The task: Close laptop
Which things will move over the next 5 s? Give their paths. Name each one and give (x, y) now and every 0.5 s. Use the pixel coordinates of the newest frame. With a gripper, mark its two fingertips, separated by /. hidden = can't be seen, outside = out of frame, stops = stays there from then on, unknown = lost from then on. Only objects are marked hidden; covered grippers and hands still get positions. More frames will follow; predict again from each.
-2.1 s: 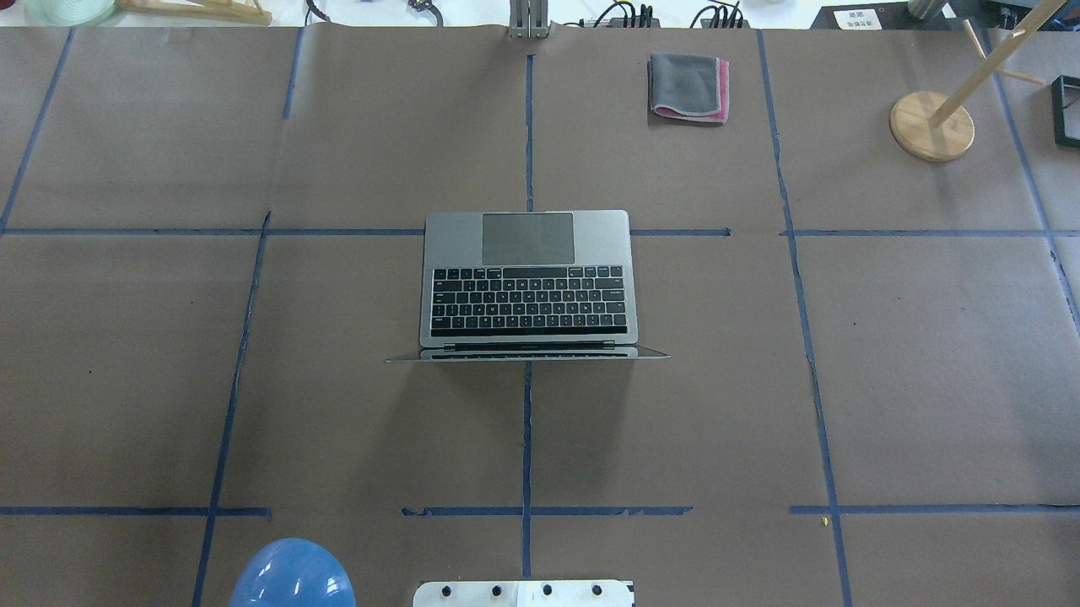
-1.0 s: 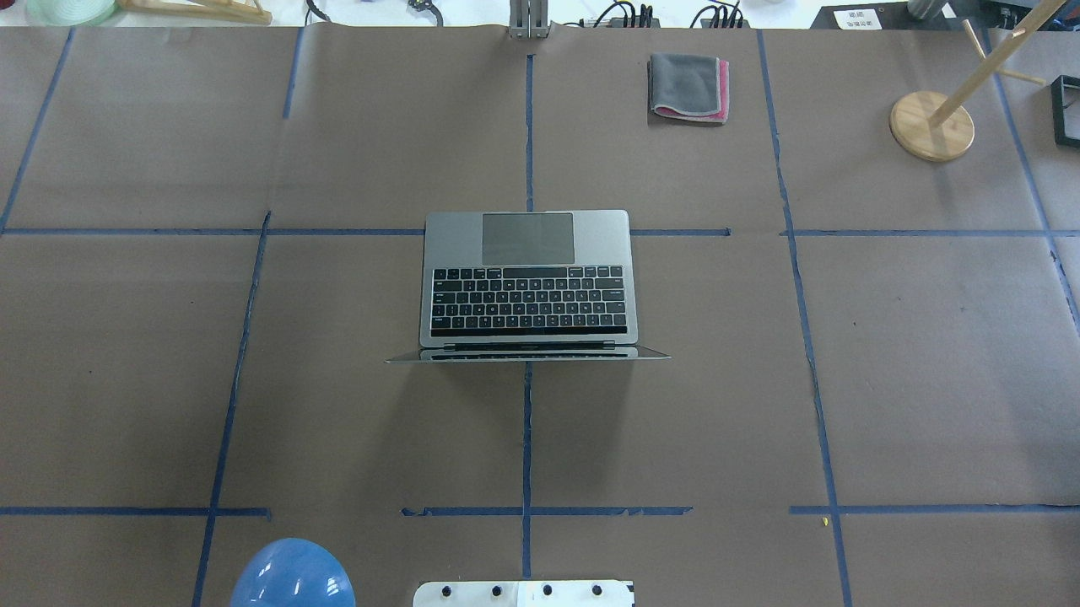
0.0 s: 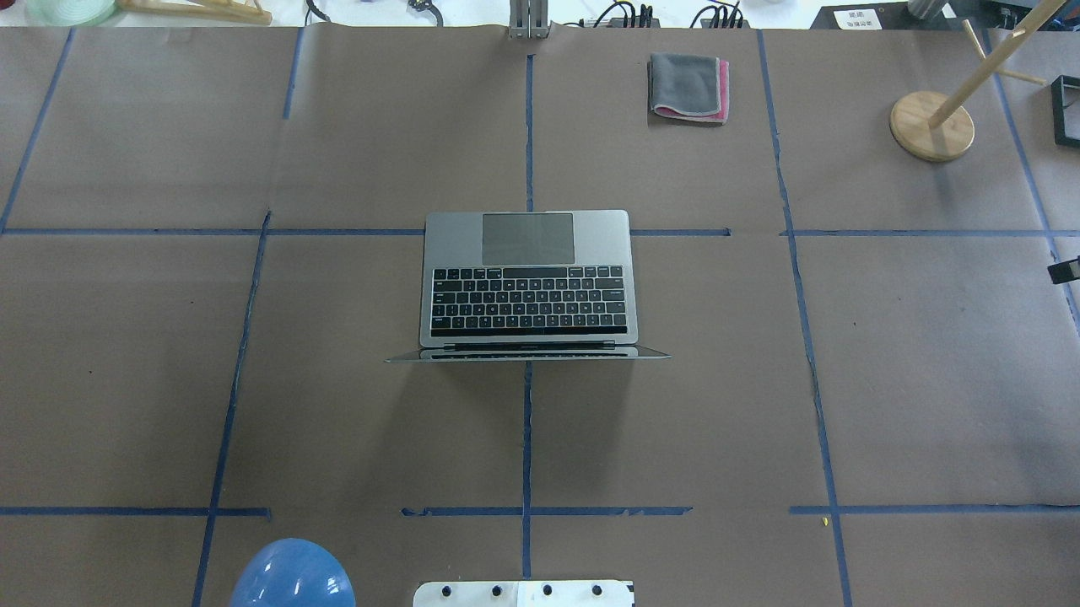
robot's left gripper: outside (39, 252)/(91, 258) (136, 288)/(187, 291) (216, 338)/(267, 349) (293, 388)/(321, 396) (372, 402)/(372, 402) (410, 402)/(411, 402) (426, 400)/(427, 400) (429, 399)/(430, 399) (428, 392)/(428, 392) (420, 364)/(421, 364)
robot's right gripper: (1050, 277)/outside (945, 306)/(986, 302) (831, 351)/(873, 349) (743, 431)/(785, 420) (699, 464)/(724, 456) (661, 439)/(661, 439) (636, 426)/(636, 426) (622, 412)/(622, 412) (629, 381)/(629, 381) (625, 361)/(625, 361) (629, 347)/(629, 347)

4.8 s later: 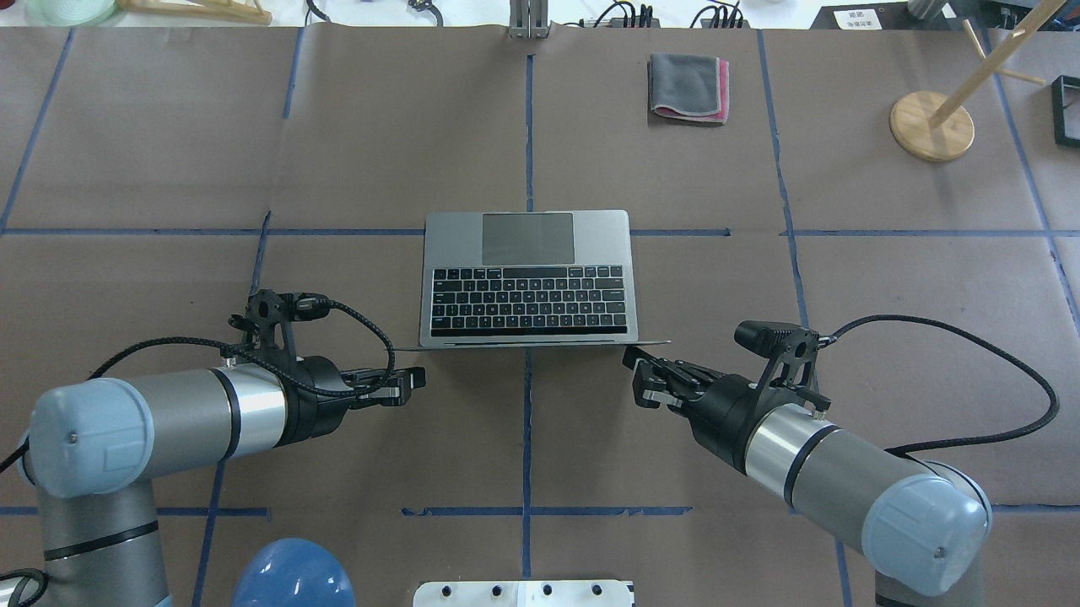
robot's left gripper: (424, 375)/(424, 375) (418, 345)/(419, 345) (421, 318)/(421, 318) (420, 299)/(420, 299) (425, 283)/(425, 283) (424, 270)/(425, 270) (428, 257)/(429, 257) (434, 243)/(434, 243) (445, 244)/(445, 243) (433, 246)/(451, 243) (392, 261)/(447, 252)
robot's right gripper: (626, 353)/(626, 353) (635, 336)/(635, 336) (630, 313)/(630, 313) (634, 290)/(634, 290) (619, 265)/(619, 265) (625, 249)/(625, 249) (621, 242)/(621, 242) (621, 244)/(621, 244) (618, 252)/(618, 252) (625, 257)/(636, 260) (621, 259)/(673, 265)

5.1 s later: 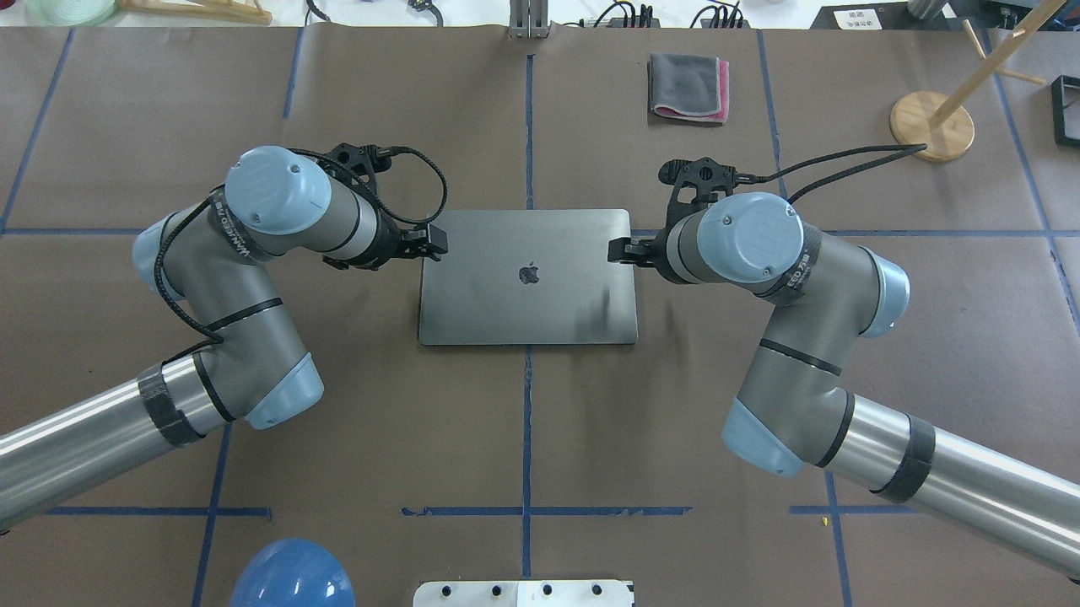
robot's left gripper: (379, 266)/(436, 257) (276, 278)/(341, 277) (74, 257)/(143, 272) outside outside outside outside outside stops
robot's right gripper: (627, 259)/(684, 264) (711, 255)/(773, 249) (873, 236)/(933, 220) (1062, 239)/outside outside outside outside stops

